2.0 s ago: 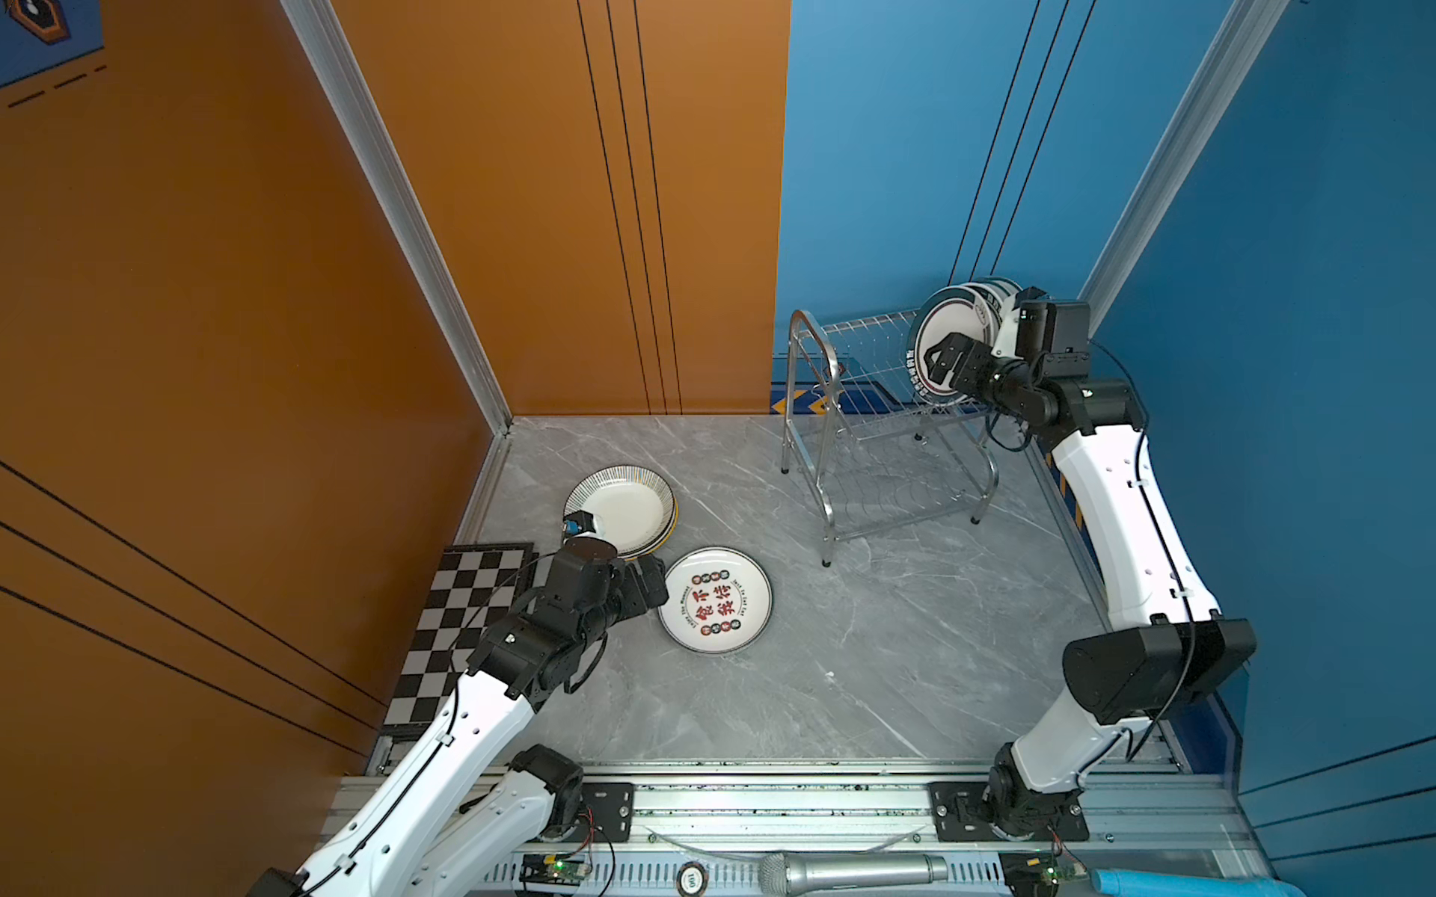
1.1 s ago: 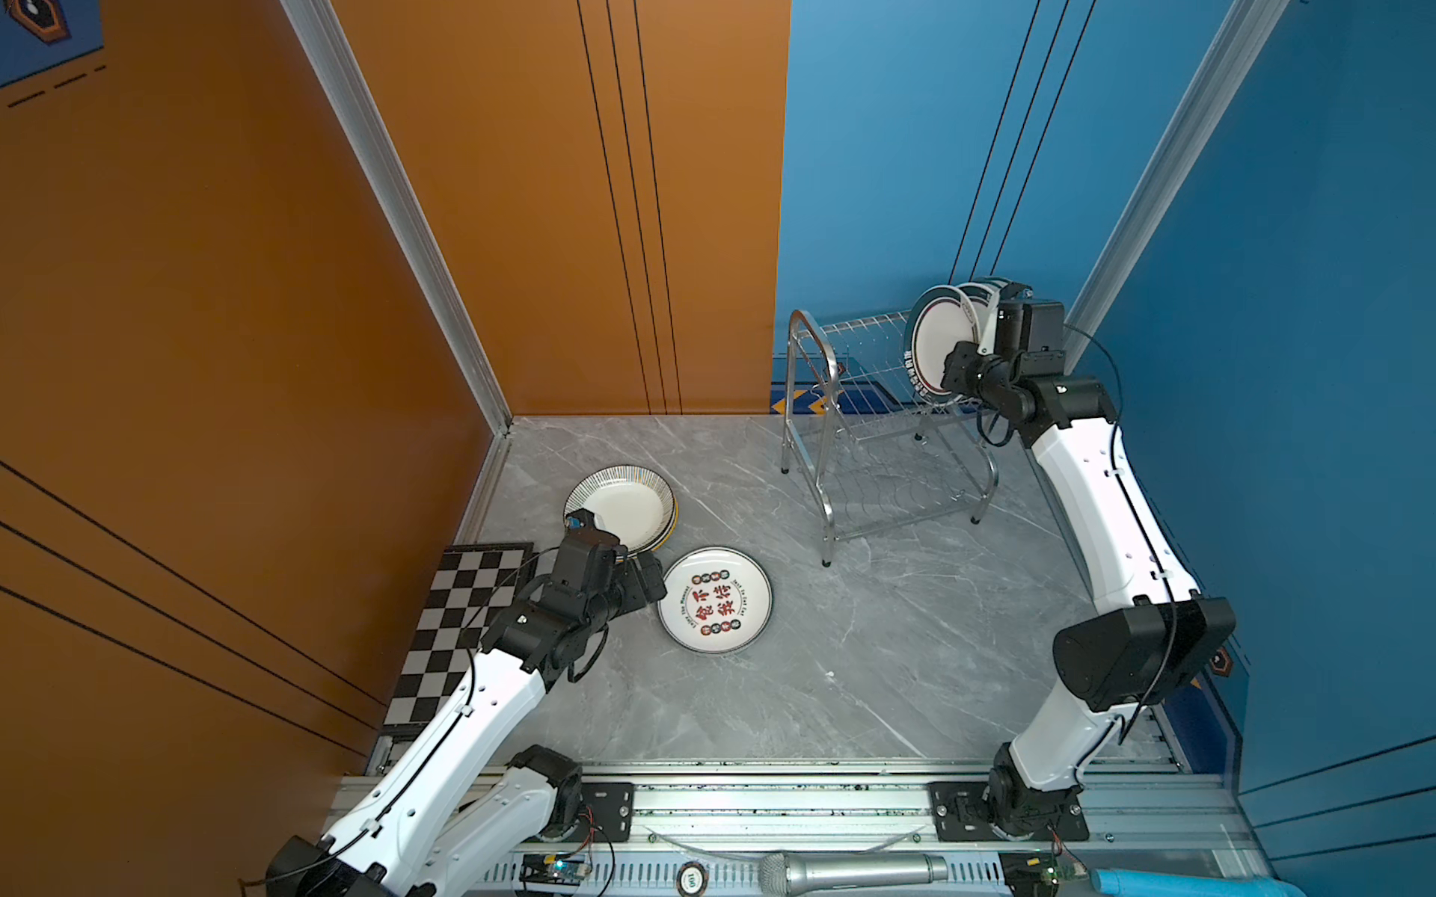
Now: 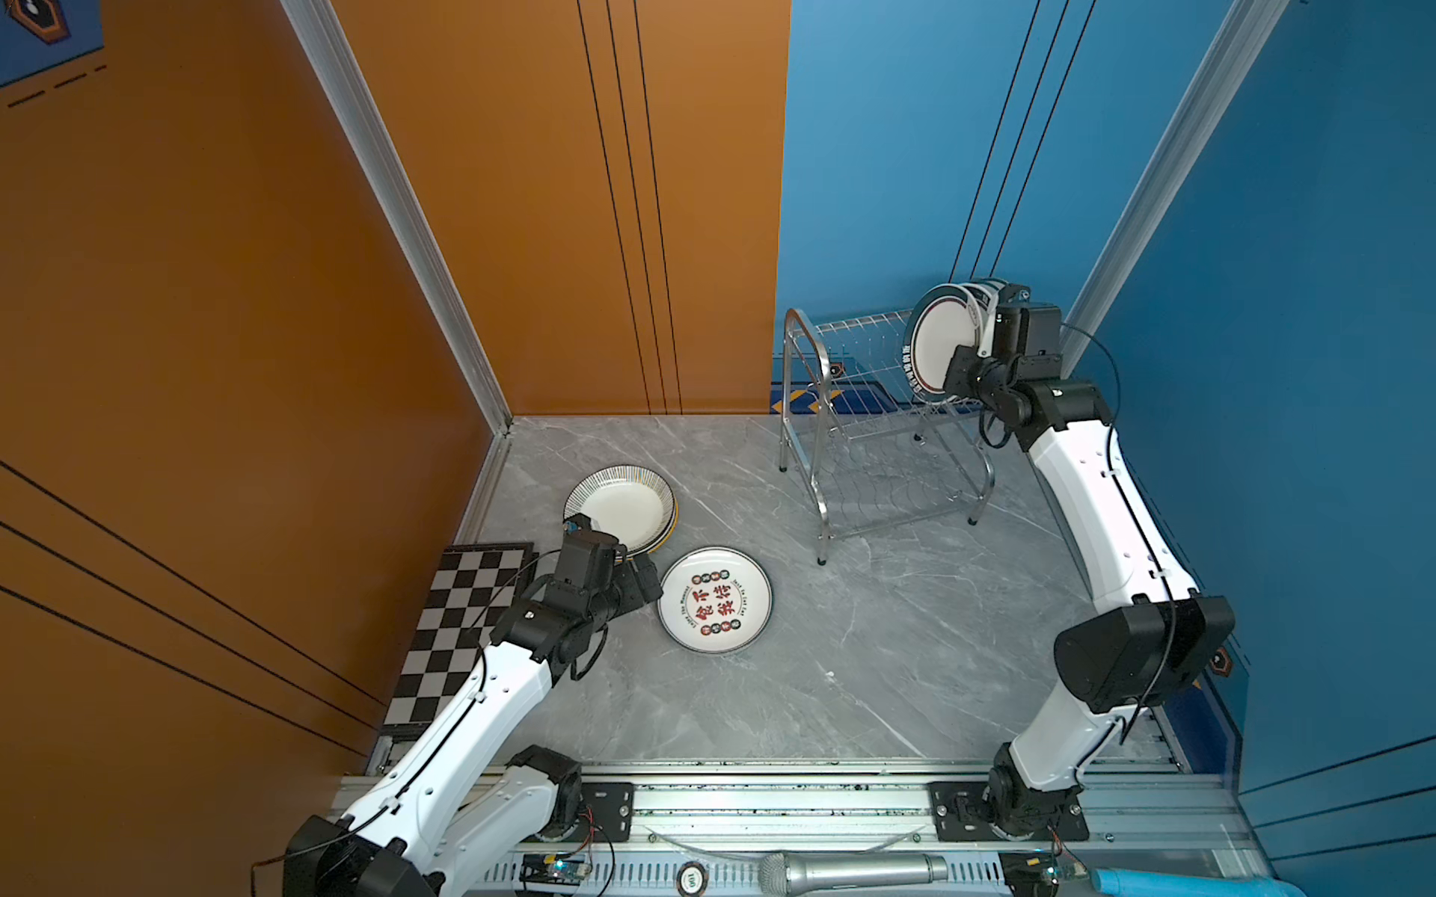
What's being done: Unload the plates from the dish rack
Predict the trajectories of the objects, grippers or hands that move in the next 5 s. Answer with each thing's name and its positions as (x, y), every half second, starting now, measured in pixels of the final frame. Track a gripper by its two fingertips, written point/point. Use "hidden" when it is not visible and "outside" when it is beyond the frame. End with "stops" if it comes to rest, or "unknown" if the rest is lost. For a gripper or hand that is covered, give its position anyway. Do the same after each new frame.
white plate with green and red rim: (945, 341) (958, 326) (980, 295) (1053, 384) (964, 526) (844, 569) (776, 563) (746, 559) (743, 558) (741, 563) (724, 573)
robot's left gripper: (601, 589)/(653, 568) (610, 590)/(662, 571) (612, 585)/(665, 569) (602, 588)/(656, 573) (602, 593)/(655, 578) (656, 593)/(705, 586) (682, 586)/(720, 580) (699, 585)/(718, 582) (701, 580)/(708, 579) (707, 579)/(709, 579) (684, 592)/(686, 591)
robot's right gripper: (964, 361)/(967, 362) (963, 348)/(966, 349) (997, 323)/(1001, 323) (1077, 423)/(1081, 424) (984, 568)/(986, 570) (858, 598)/(860, 599) (797, 581)/(798, 582) (767, 579)/(768, 580) (764, 577)/(765, 579) (755, 578)/(773, 594) (791, 559)/(835, 576)

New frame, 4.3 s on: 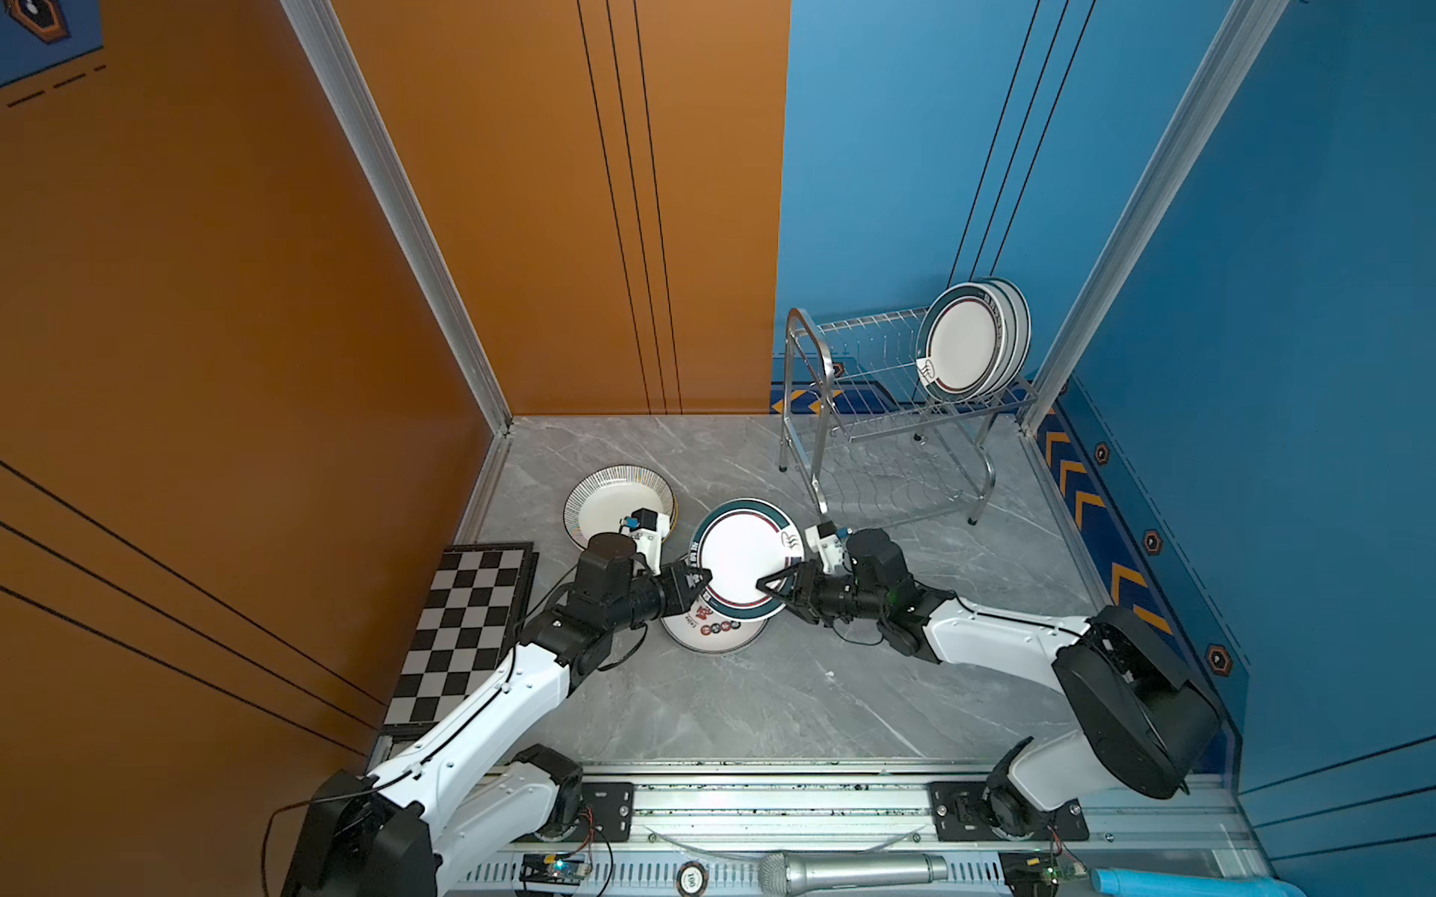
white plate with green and red rim: (747, 558) (731, 569) (714, 579) (698, 590) (702, 594) (709, 597) stops
robot's left gripper: (709, 576)/(710, 575) (697, 588)/(699, 588) (668, 595)/(670, 594) (668, 606)/(670, 605) (668, 608)/(674, 605) (667, 620)/(685, 609) (665, 622)/(694, 607) (646, 604)/(687, 588) (636, 588)/(685, 572) stops
robot's right gripper: (759, 585)/(768, 595) (766, 568)/(801, 587) (838, 562)/(894, 577) (855, 571)/(915, 584) (852, 569)/(911, 582) (852, 570)/(909, 584) (853, 569)/(910, 584) (882, 560)/(940, 578) (1009, 469)/(1069, 507) (978, 355)/(1034, 386) (947, 357)/(1003, 380)

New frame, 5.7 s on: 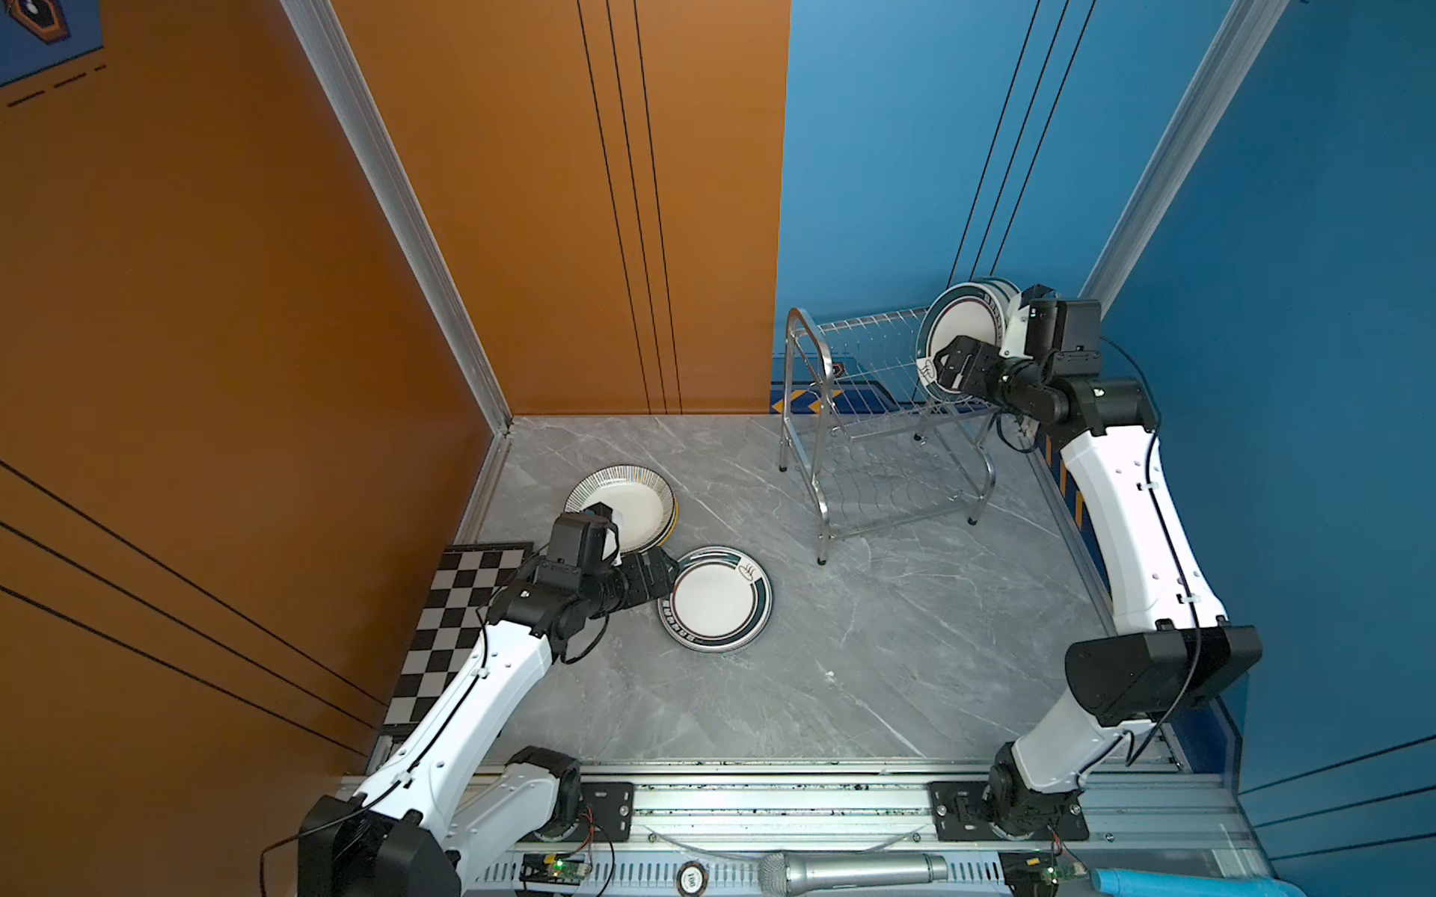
white plate with green and red rim: (963, 343) (959, 342) (953, 341) (952, 341) (956, 340) (964, 337) (990, 317) (1047, 330) (1056, 436) (963, 524) (856, 562)
robot's left gripper: (629, 585)/(677, 568) (628, 588)/(676, 569) (627, 588)/(675, 570) (623, 590)/(671, 569) (621, 594)/(669, 571) (621, 596)/(668, 572) (621, 599)/(668, 573) (636, 581)/(679, 559) (626, 591)/(673, 570) (628, 594)/(675, 573) (669, 589)/(713, 575)
robot's right gripper: (940, 358)/(997, 378) (943, 355)/(986, 366) (948, 359)/(975, 364) (957, 359)/(972, 361) (969, 362)/(975, 363) (977, 362)/(981, 363) (1001, 344)/(1004, 345) (1065, 351)/(1069, 352) (1085, 484)/(1088, 486) (963, 566)/(965, 568) (871, 591)/(873, 592)

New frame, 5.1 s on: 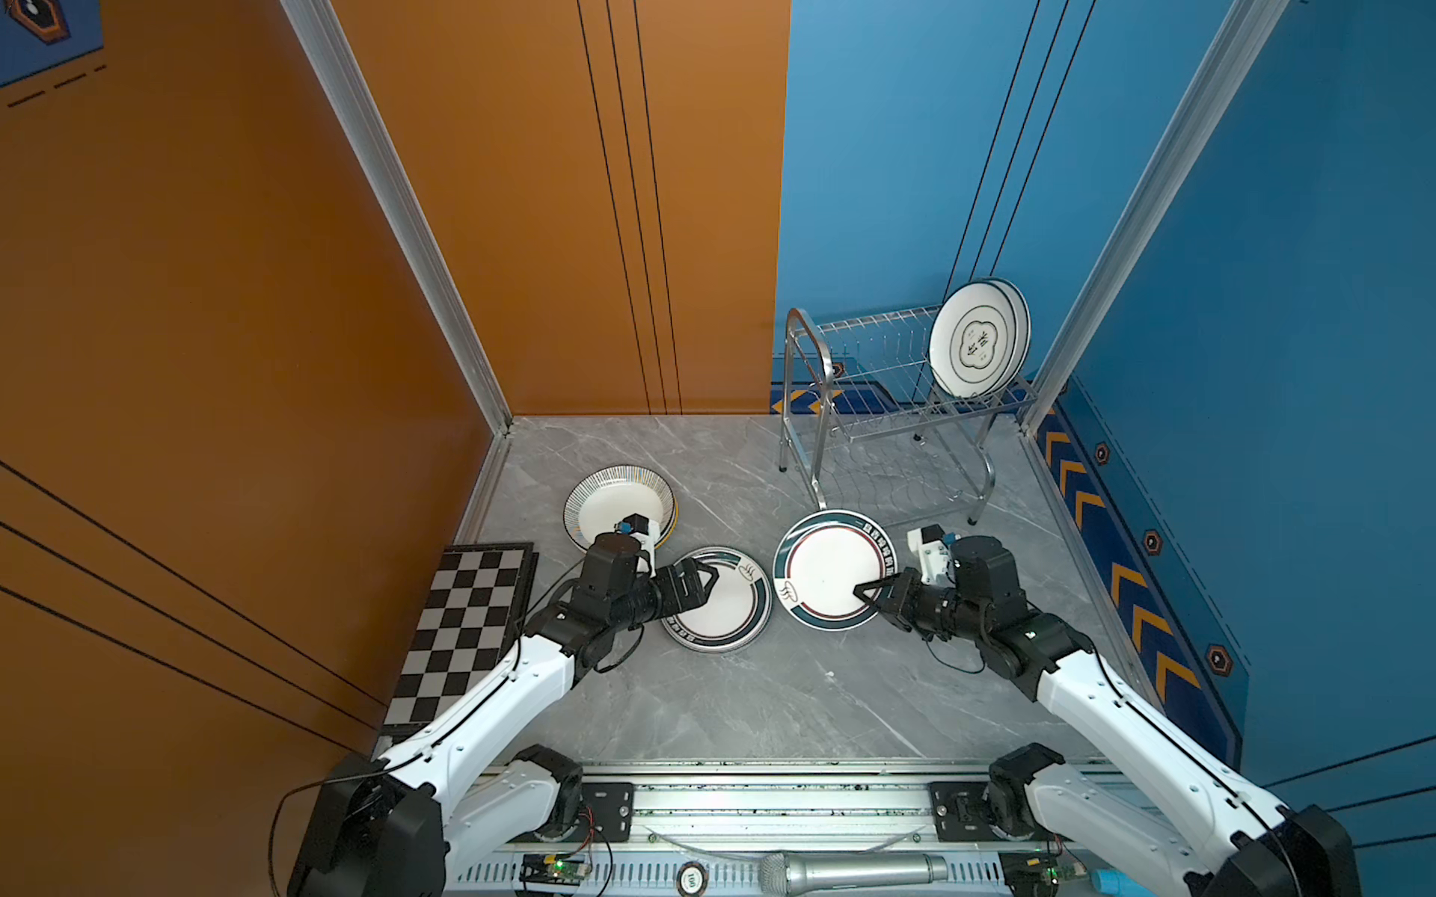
white plate with green and red rim: (835, 570) (781, 563) (752, 561) (747, 561) (748, 564) (739, 571) (714, 574) (698, 587) (701, 593) stops
robot's left gripper: (674, 587)/(717, 574) (690, 586)/(728, 573) (700, 582)/(727, 573) (707, 580)/(719, 576) (709, 577)/(713, 576) (711, 579)/(713, 578) (677, 582)/(679, 581) (663, 597)/(665, 596) (666, 603)/(667, 602) (667, 615)/(677, 606) (660, 617)/(680, 605)
robot's right gripper: (857, 592)/(859, 593) (802, 585)/(803, 587) (773, 584)/(774, 586) (768, 584)/(769, 586) (766, 587)/(769, 591) (763, 593)/(781, 608) (790, 582)/(828, 600) (821, 581)/(867, 602) stops

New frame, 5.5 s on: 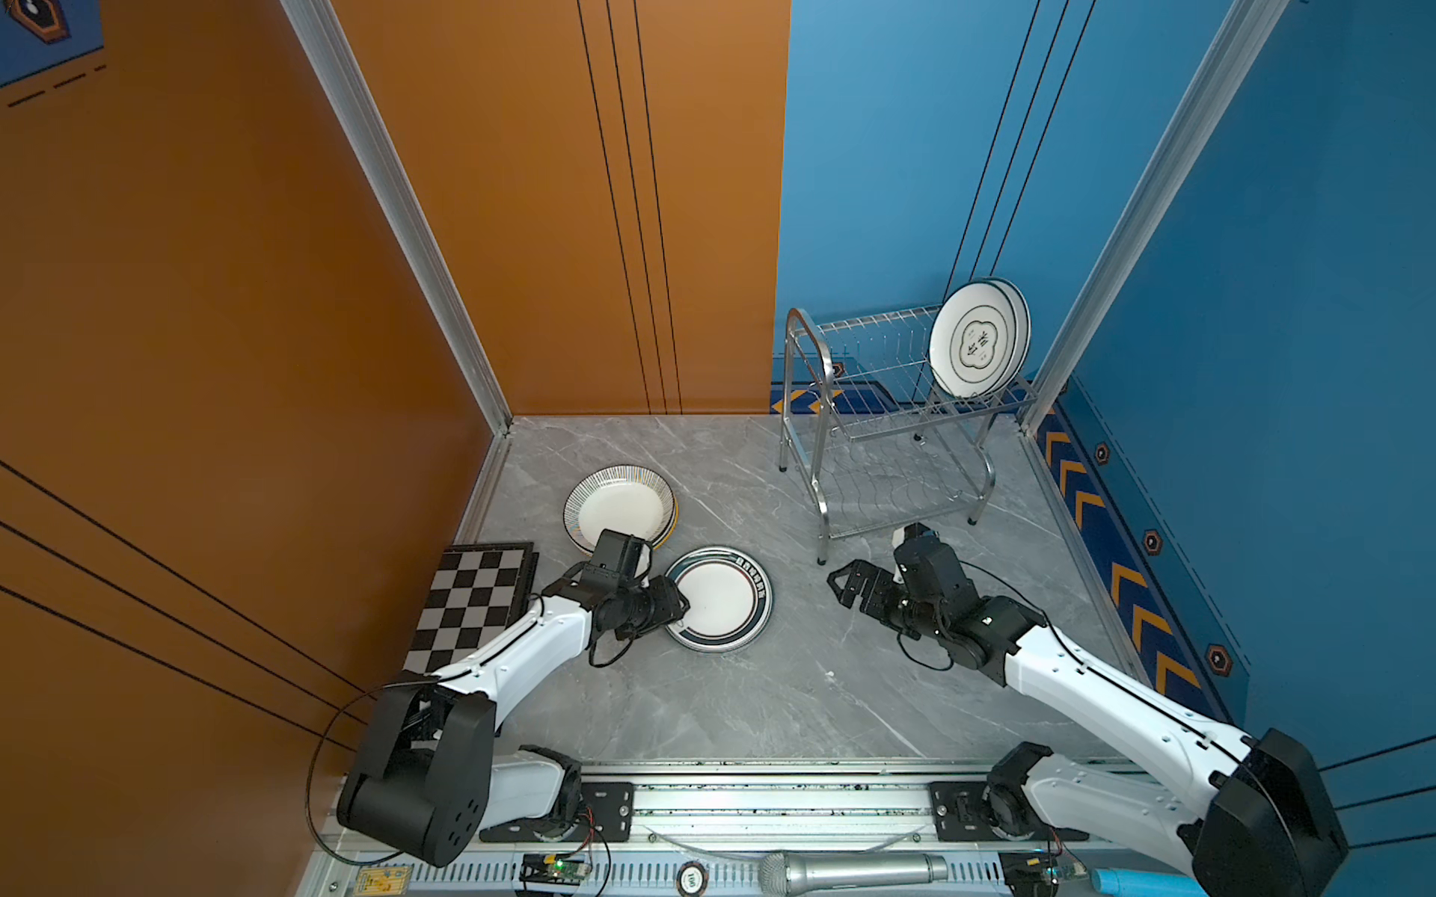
robot's left gripper: (664, 617)/(689, 605) (637, 620)/(685, 600) (623, 608)/(671, 587) (616, 600)/(662, 573) (629, 581)/(674, 562) stops
robot's right gripper: (833, 580)/(878, 603) (852, 573)/(899, 597) (978, 469)/(1033, 502) (978, 350)/(1027, 384) (965, 346)/(1014, 376) (963, 342)/(1016, 365) (958, 345)/(1012, 364) (968, 345)/(1004, 356) (970, 354)/(996, 359) (970, 364)/(986, 366) (976, 364)/(981, 365)

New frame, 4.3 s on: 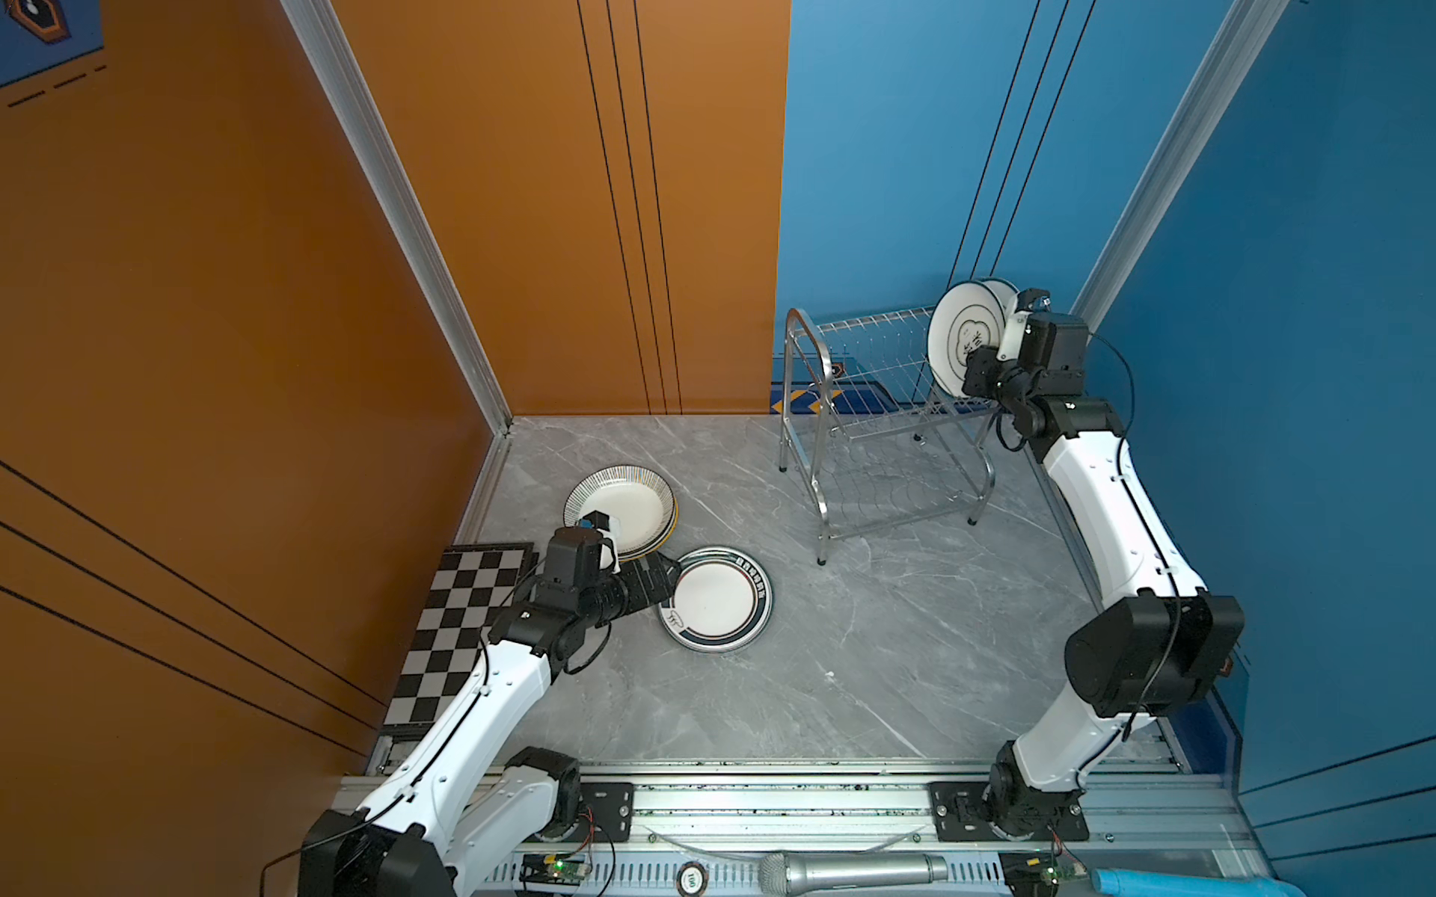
white plate with black emblem: (967, 341) (965, 341) (968, 339) (977, 325) (981, 348) (963, 422) (914, 562) (845, 597) (789, 574) (757, 569) (757, 570)
robot's left gripper: (635, 586)/(680, 568) (636, 587)/(680, 568) (636, 588)/(680, 569) (637, 588)/(681, 569) (639, 588)/(683, 570) (654, 583)/(698, 569) (677, 583)/(720, 574) (703, 592)/(742, 585) (717, 590)/(747, 583) (718, 586)/(734, 581) (723, 579)/(726, 577)
robot's right gripper: (971, 356)/(990, 359) (973, 363)/(982, 365) (978, 364)/(982, 365) (986, 355)/(990, 356) (997, 336)/(1000, 337) (971, 453)/(972, 454) (921, 598)/(922, 600) (850, 629)/(851, 632) (795, 595)/(796, 598) (766, 596)/(767, 599) (762, 592)/(764, 599)

